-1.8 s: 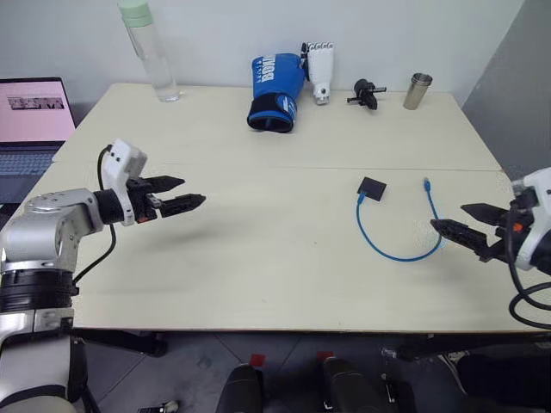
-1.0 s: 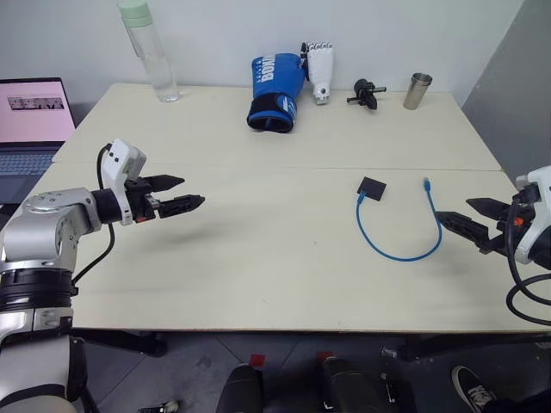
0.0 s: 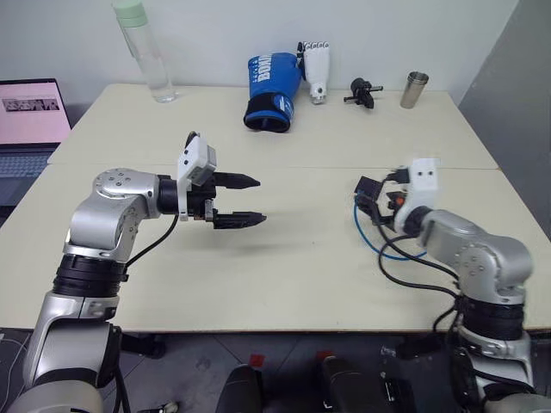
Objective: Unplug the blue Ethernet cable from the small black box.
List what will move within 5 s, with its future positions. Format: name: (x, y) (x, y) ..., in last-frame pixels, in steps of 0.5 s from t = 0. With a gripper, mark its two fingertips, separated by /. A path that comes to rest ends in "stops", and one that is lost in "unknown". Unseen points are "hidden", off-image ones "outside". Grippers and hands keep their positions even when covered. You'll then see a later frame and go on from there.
small black box: (368, 188) (368, 187) (366, 186) (364, 186) (360, 185) (352, 183) (359, 176) (341, 171) (313, 172) (304, 176) (305, 179)
blue Ethernet cable: (399, 225) (399, 225) (397, 224) (395, 224) (394, 223) (395, 222) (416, 218) (418, 206) (401, 199) (393, 199) (393, 199)
left gripper: (261, 183)/(267, 217) (256, 189)/(265, 222) (254, 188)/(265, 221) (254, 186)/(265, 219) (254, 185)/(265, 217) (253, 184)/(265, 215) (248, 181)/(261, 211) (261, 176)/(273, 203) (287, 166)/(300, 194) (299, 166)/(310, 185) (302, 170)/(311, 182)
right gripper: (355, 197)/(387, 191) (351, 199)/(386, 195) (347, 199)/(384, 197) (341, 201)/(376, 201) (341, 201)/(366, 201) (346, 198)/(359, 198) (367, 193)/(372, 190) (359, 186)/(360, 180) (336, 184)/(335, 177) (329, 187)/(328, 179) (329, 188)/(327, 180)

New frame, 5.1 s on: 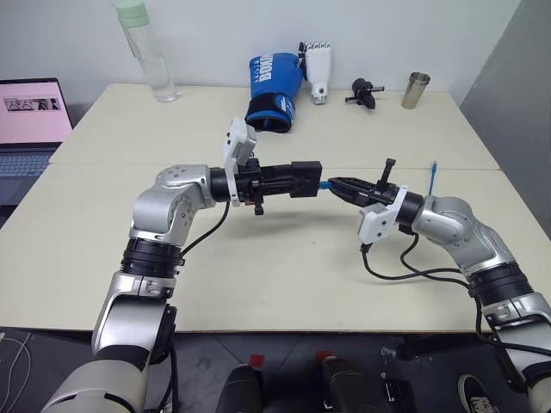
small black box: (306, 179) (290, 181) (289, 172) (286, 168) (285, 170) (285, 169) (285, 169) (286, 169) (282, 169) (276, 170) (269, 169)
blue Ethernet cable: (393, 199) (383, 194) (381, 193) (379, 193) (377, 195) (376, 198) (376, 200) (376, 201) (377, 205) (377, 210) (382, 225)
left gripper: (303, 171)/(311, 182) (288, 174)/(294, 182) (287, 164)/(292, 173) (286, 159)/(291, 168) (285, 160)/(289, 169) (284, 160)/(289, 168) (285, 160)/(290, 168) (285, 159)/(290, 168) (281, 160)/(286, 169) (276, 160)/(281, 170) (268, 160)/(273, 169)
right gripper: (329, 188)/(327, 180) (327, 217)/(331, 181) (314, 197)/(320, 172) (305, 186)/(311, 169) (302, 185)/(306, 173) (302, 184)/(305, 176) (302, 185)/(307, 177) (302, 185)/(308, 177) (309, 188)/(314, 181) (316, 193)/(321, 186) (323, 214)/(327, 208)

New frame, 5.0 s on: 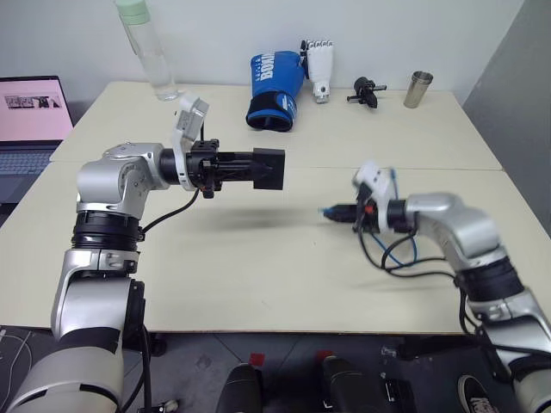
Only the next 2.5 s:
small black box: (269, 169) (267, 171) (256, 173) (228, 177) (200, 182) (200, 183)
left gripper: (268, 160)/(273, 169) (267, 162)/(272, 171) (255, 165)/(260, 174) (224, 172)/(233, 177) (193, 178)/(205, 181) (176, 175)/(204, 181)
right gripper: (323, 214)/(327, 208) (323, 234)/(333, 219) (319, 233)/(333, 210) (310, 215)/(328, 187) (301, 198)/(322, 163) (301, 201)/(323, 168)

